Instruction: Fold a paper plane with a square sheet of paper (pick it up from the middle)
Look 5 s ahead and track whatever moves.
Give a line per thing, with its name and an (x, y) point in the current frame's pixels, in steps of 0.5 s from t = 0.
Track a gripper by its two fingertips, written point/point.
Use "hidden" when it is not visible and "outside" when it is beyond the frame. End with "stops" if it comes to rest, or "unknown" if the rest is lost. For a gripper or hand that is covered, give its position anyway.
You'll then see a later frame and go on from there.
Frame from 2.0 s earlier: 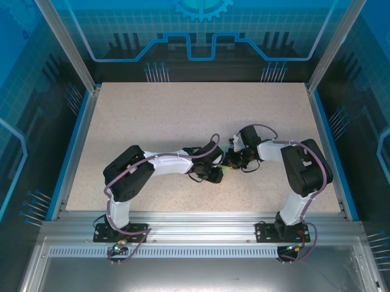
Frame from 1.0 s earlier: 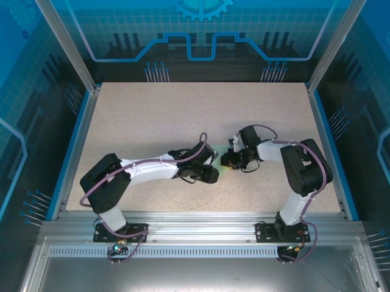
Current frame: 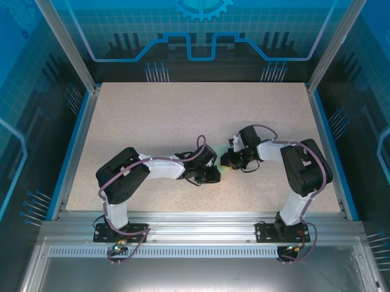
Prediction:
robot's left gripper: (215, 180)/(218, 180) (210, 184)/(213, 184) (206, 176)/(209, 176) (215, 173)/(218, 173) (213, 175)/(215, 175) (212, 175)/(214, 175) (212, 175)/(214, 175) (214, 173)/(216, 172) (215, 180)/(217, 180) stops
robot's right gripper: (220, 165)/(222, 166) (220, 165)/(222, 166) (220, 165)/(222, 166) (220, 164)/(222, 166) (223, 162)/(226, 163) (217, 173)/(219, 173) (218, 174)/(220, 175) (218, 174)/(220, 174) (218, 174)/(220, 175) (218, 173)/(220, 174) (215, 172)/(217, 172)

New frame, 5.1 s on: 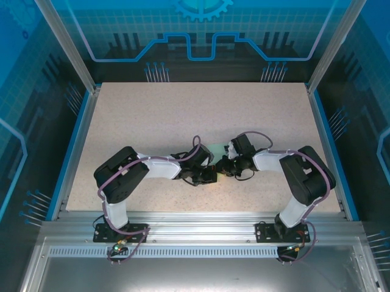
robot's left gripper: (215, 181)/(215, 181) (215, 181)/(215, 181) (215, 181)/(215, 181) (215, 181)/(216, 181) (215, 176)/(218, 176) (218, 177)/(221, 176) (214, 181)/(217, 180) (208, 188)/(211, 187) (218, 163)/(220, 162) (214, 168)/(216, 167) (211, 169)/(212, 169)
robot's right gripper: (216, 171)/(217, 172) (224, 160)/(226, 161) (230, 152)/(232, 153) (218, 163)/(220, 164) (219, 164)/(220, 164) (218, 164)/(219, 164) (218, 164)/(219, 164) (218, 163)/(219, 164) (224, 151)/(229, 153) (228, 162)/(236, 166) (225, 164)/(234, 167)

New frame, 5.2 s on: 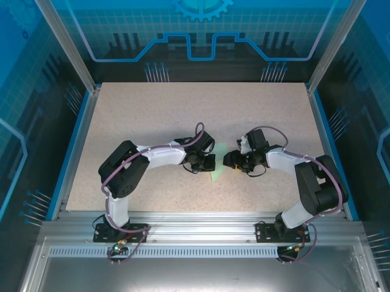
robot's right gripper: (224, 164)/(232, 167) (221, 160)/(229, 164) (221, 158)/(228, 163) (221, 159)/(229, 163) (219, 158)/(226, 162) (221, 157)/(229, 161) (221, 156)/(229, 161) (222, 156)/(230, 161) (221, 156)/(230, 161) (221, 154)/(229, 161) (219, 153)/(226, 158)

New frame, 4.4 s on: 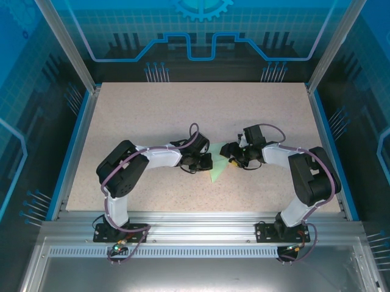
robot's left gripper: (209, 167)/(210, 167) (209, 168)/(210, 168) (209, 168)/(210, 167) (207, 165)/(212, 164) (209, 175)/(217, 176) (208, 176)/(216, 179) (209, 175)/(215, 177) (209, 176)/(212, 177) (211, 176)/(212, 177) (206, 177)/(207, 177) (207, 177)/(208, 177)
robot's right gripper: (221, 155)/(229, 161) (219, 153)/(226, 159) (219, 157)/(223, 159) (220, 161)/(221, 162) (219, 161)/(220, 161) (219, 162)/(220, 163) (218, 162)/(220, 163) (218, 160)/(220, 162) (216, 158)/(221, 161) (219, 153)/(227, 156) (212, 162)/(214, 163)

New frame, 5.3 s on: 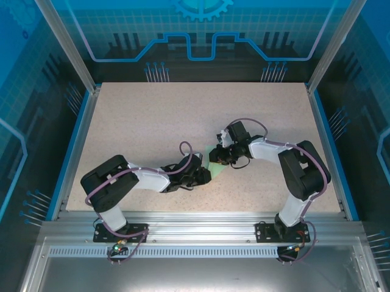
robot's left gripper: (206, 177)/(209, 176) (205, 179)/(208, 178) (205, 178)/(206, 178) (205, 178)/(206, 178) (203, 179)/(207, 179) (203, 180)/(206, 180) (203, 180)/(204, 180) (204, 180)/(204, 180) (200, 180)/(205, 180) (185, 176)/(190, 174) (190, 172)/(198, 169)

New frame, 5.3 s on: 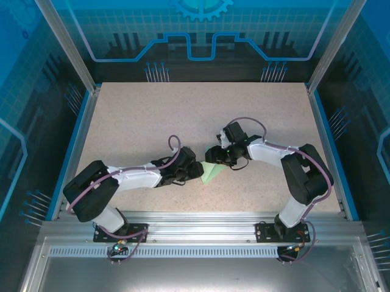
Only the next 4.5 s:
robot's left gripper: (193, 172)/(200, 170) (199, 171)/(203, 170) (203, 173)/(206, 173) (200, 176)/(207, 175) (203, 177)/(211, 178) stops
robot's right gripper: (207, 161)/(217, 163) (209, 163)/(216, 164) (210, 164)/(215, 165) (212, 164)/(213, 164) (211, 163)/(213, 163) (210, 163)/(212, 163) (213, 162)/(221, 164) (211, 157)/(214, 158) (207, 161)/(209, 162) (207, 162)/(209, 163)

